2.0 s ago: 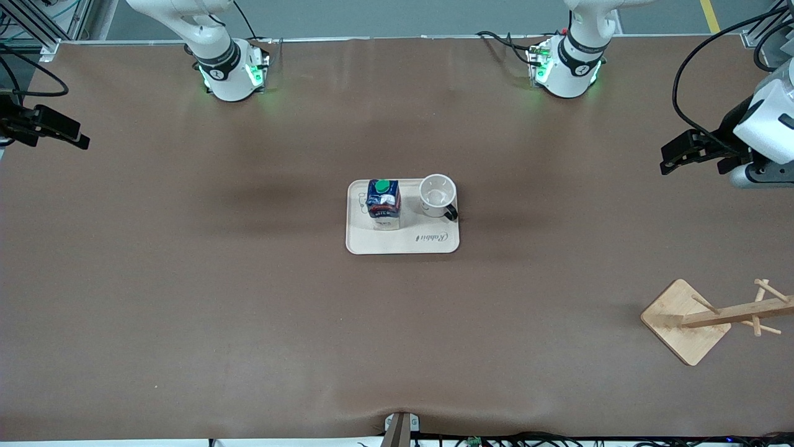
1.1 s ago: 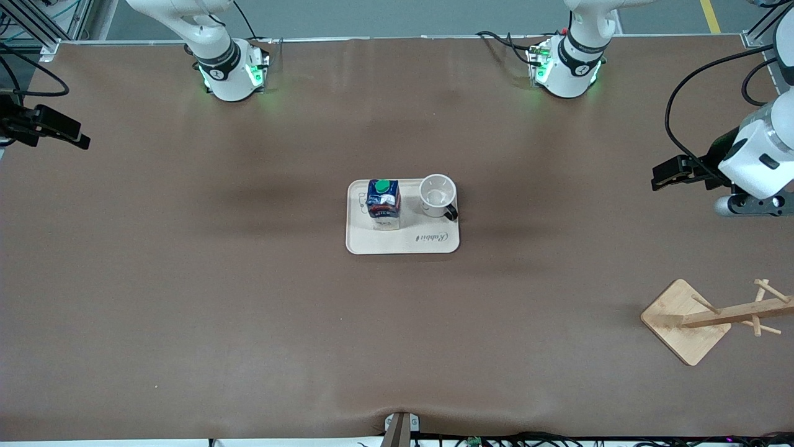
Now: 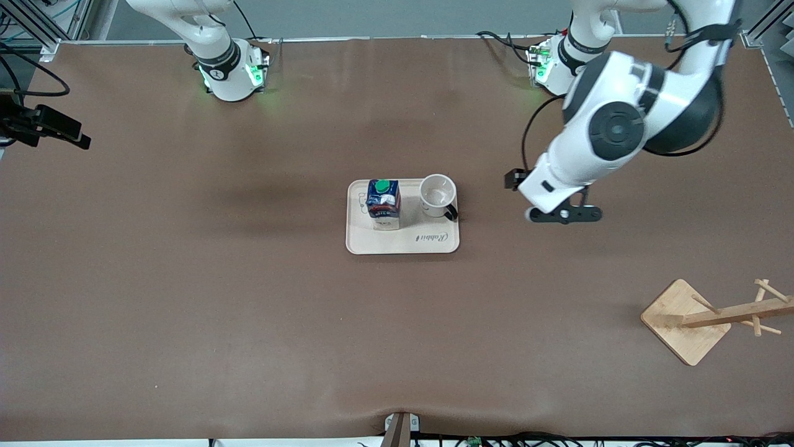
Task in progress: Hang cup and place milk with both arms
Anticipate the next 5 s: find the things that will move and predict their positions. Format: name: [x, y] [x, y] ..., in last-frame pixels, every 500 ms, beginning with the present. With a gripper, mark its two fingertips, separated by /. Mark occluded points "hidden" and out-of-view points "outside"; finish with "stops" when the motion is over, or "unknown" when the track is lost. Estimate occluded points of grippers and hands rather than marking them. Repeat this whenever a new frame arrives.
white smiley mug: [438, 196] [438, 196] [438, 196] [436, 198] [433, 202] [445, 216] [487, 227] [555, 236] [623, 238] [678, 240] [701, 243]
robot's left gripper: [516, 185]/[556, 185] [466, 183]/[501, 176] [433, 188]/[463, 178] [434, 188]/[452, 181] [444, 194]/[446, 193] [457, 210]/[460, 209] [504, 220]/[506, 220] [584, 233]/[587, 233] [677, 241]/[681, 242] [709, 253]/[712, 254] [732, 264]/[735, 266]
robot's right gripper: [39, 142]/[87, 144] [40, 142]/[87, 144] [41, 143]/[89, 146] [57, 156]/[102, 159] [65, 161]/[109, 164] [80, 167]/[123, 169] [99, 162]/[141, 163] [123, 167]/[164, 165] [220, 197]/[255, 189] [274, 207]/[310, 203] [315, 181]/[352, 184]

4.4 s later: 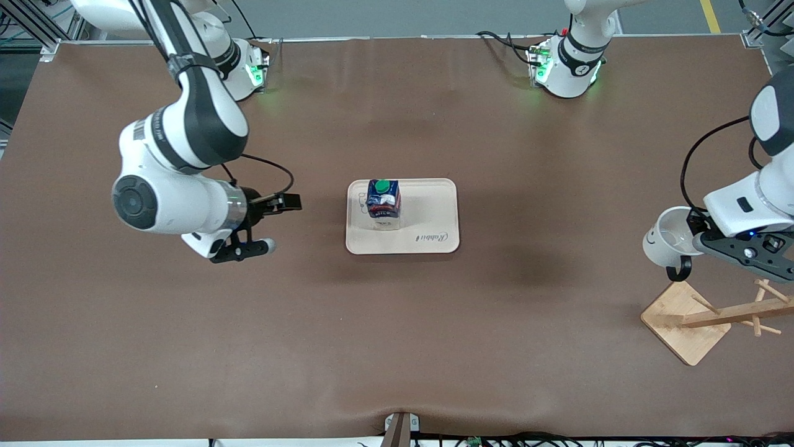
white smiley mug: [671, 240] [694, 243] [717, 245] [741, 248] [748, 254] [756, 261] [745, 301] [743, 292] [745, 284] [743, 291] [742, 294]
blue and white milk carton: [383, 204] [383, 204] [383, 204] [383, 204] [383, 204] [383, 204] [383, 204] [378, 187] [283, 182] [198, 202] [167, 218]
robot's left gripper: [702, 247]/[705, 249] [725, 262]/[728, 264] [757, 262]/[761, 264] [772, 260]/[776, 261] [786, 264]/[790, 266] [788, 271]/[792, 273] [760, 266]/[792, 282] [719, 243]/[769, 255] [681, 218]/[730, 225] [681, 209]/[732, 216] [696, 194]/[752, 199]
robot's right gripper: [262, 213]/[297, 205] [309, 184]/[346, 186] [323, 176]/[361, 181] [357, 174]/[393, 177] [361, 183]/[397, 186] [368, 195]/[403, 198] [362, 204]/[387, 211] [363, 186]/[386, 195] [257, 179]/[280, 190] [151, 210]/[177, 215] [134, 232]/[159, 233]

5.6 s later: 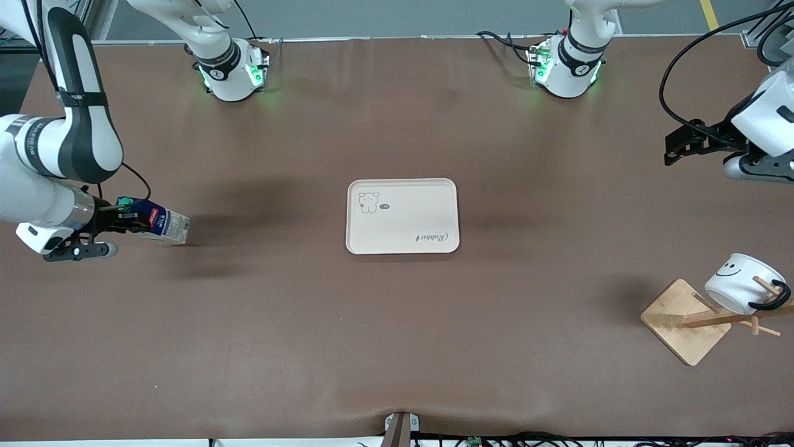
robot's left gripper: [668, 161]/[722, 166] [688, 160]/[742, 163] [705, 161]/[760, 162] [692, 158]/[745, 160] [681, 155]/[735, 159] [676, 153]/[730, 157] [676, 153]/[730, 157] [675, 153]/[730, 157] [675, 153]/[730, 157] [676, 153]/[730, 157] [668, 152]/[723, 158]
robot's right gripper: [123, 229]/[146, 227] [129, 220]/[150, 218] [130, 219]/[150, 218] [120, 223]/[154, 220] [111, 216]/[147, 212] [99, 192]/[138, 190] [58, 185]/[105, 181] [3, 187]/[62, 182] [19, 162]/[75, 156] [18, 150]/[70, 146] [35, 131]/[82, 136]

